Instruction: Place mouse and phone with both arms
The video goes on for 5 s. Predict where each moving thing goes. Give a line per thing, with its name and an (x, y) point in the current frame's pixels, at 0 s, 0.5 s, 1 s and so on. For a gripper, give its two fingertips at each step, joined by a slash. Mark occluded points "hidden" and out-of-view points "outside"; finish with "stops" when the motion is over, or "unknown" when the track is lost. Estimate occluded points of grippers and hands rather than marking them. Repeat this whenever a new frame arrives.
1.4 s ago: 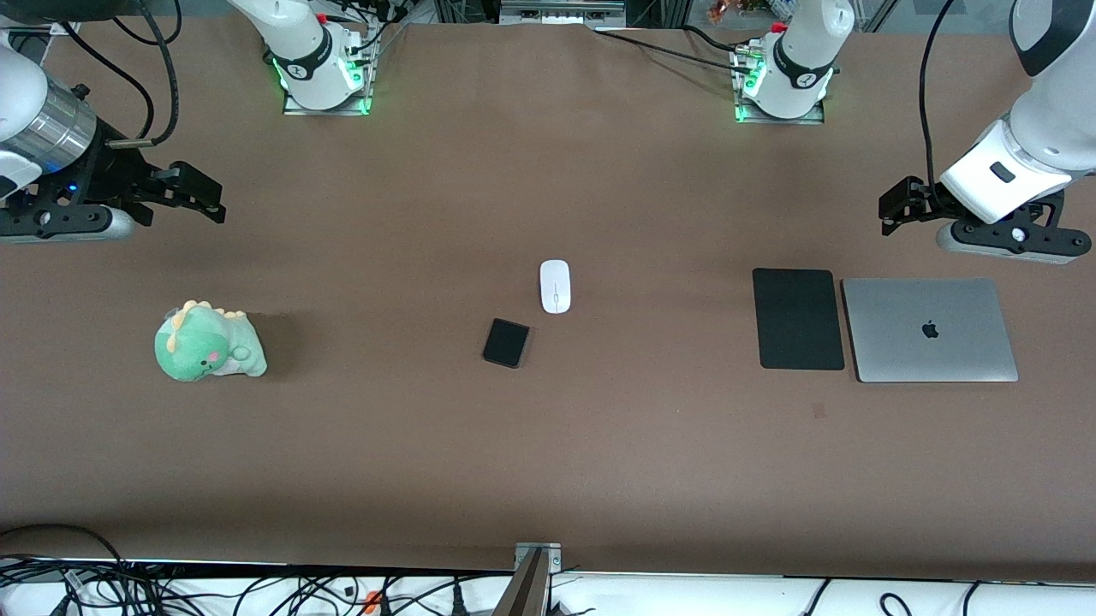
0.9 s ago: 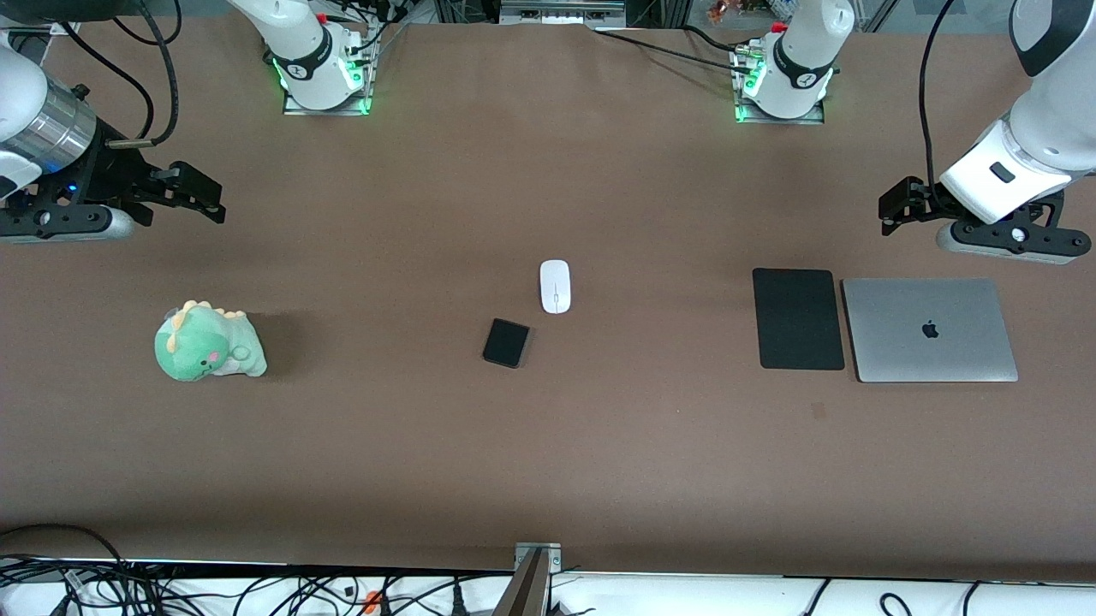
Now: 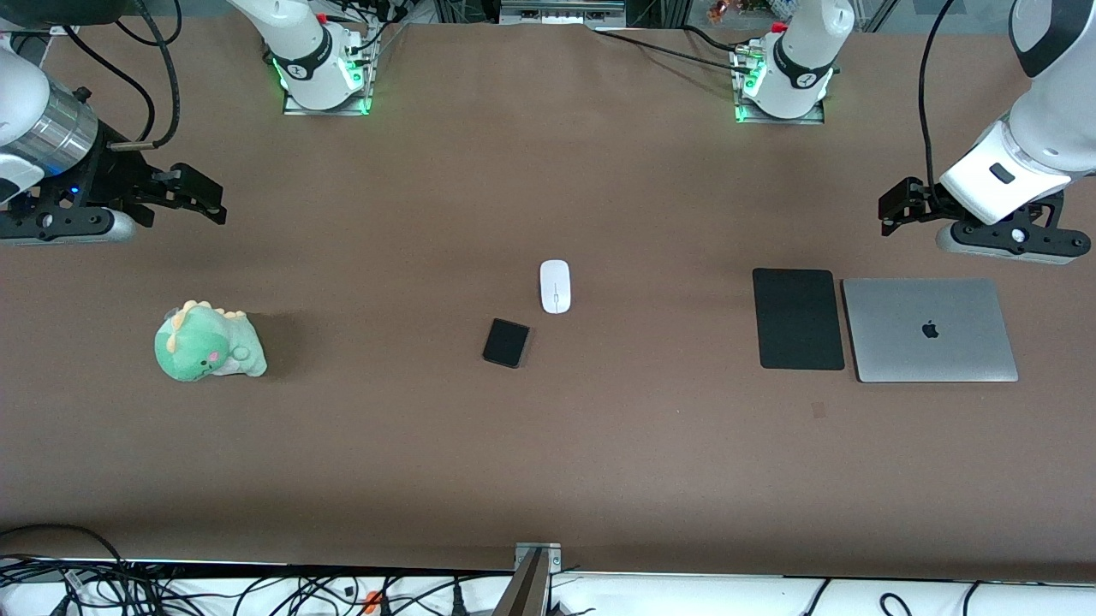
robot's left gripper: (887, 229)/(957, 237) (859, 232)/(924, 240) (758, 243)/(812, 253) (616, 267)/(668, 263) (553, 278)/(600, 277) (532, 280)/(575, 285) (531, 281)/(569, 286) (559, 295)/(588, 297) (697, 301)/(730, 299) (789, 319)/(820, 322) (782, 323)/(811, 326)
robot's right gripper: (155, 221)/(221, 219) (155, 221)/(221, 219) (159, 224)/(224, 221) (162, 226)/(227, 223) (164, 228)/(229, 225) (168, 231)/(233, 228) (175, 236)/(239, 232) (181, 239)/(245, 235) (262, 260)/(321, 261) (381, 297)/(432, 309) (459, 314)/(503, 328)

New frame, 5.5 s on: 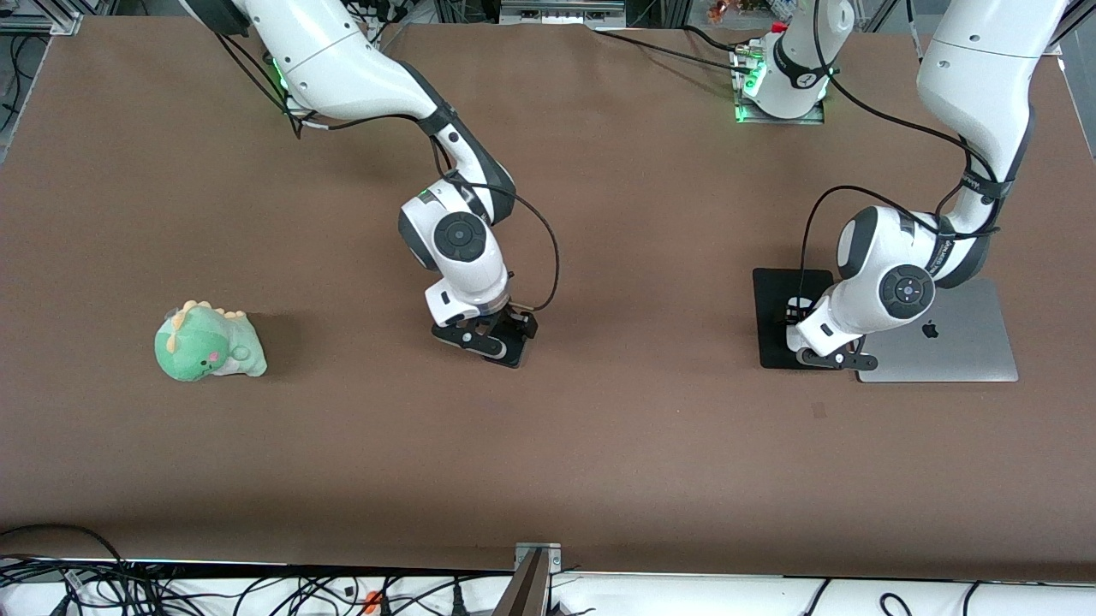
small black folded phone: (505, 342) (505, 342) (505, 342) (505, 342) (503, 343) (479, 352) (413, 369) (347, 381) (335, 382) stops
robot's left gripper: (784, 321)/(822, 325) (798, 314)/(849, 321) (863, 280)/(931, 290) (897, 242)/(970, 250) (916, 211)/(990, 216) (900, 214)/(973, 222) (885, 217)/(958, 226) (887, 216)/(960, 225) (890, 218)/(964, 226) (892, 225)/(966, 225) (890, 232)/(964, 231)
robot's right gripper: (479, 322)/(521, 335) (485, 327)/(526, 339) (485, 328)/(525, 340) (483, 331)/(524, 344) (484, 334)/(523, 346) (472, 348)/(507, 357) (394, 371)/(433, 374) (318, 383)/(356, 380) (318, 381)/(355, 378) (307, 381)/(350, 379) (300, 386)/(345, 383)

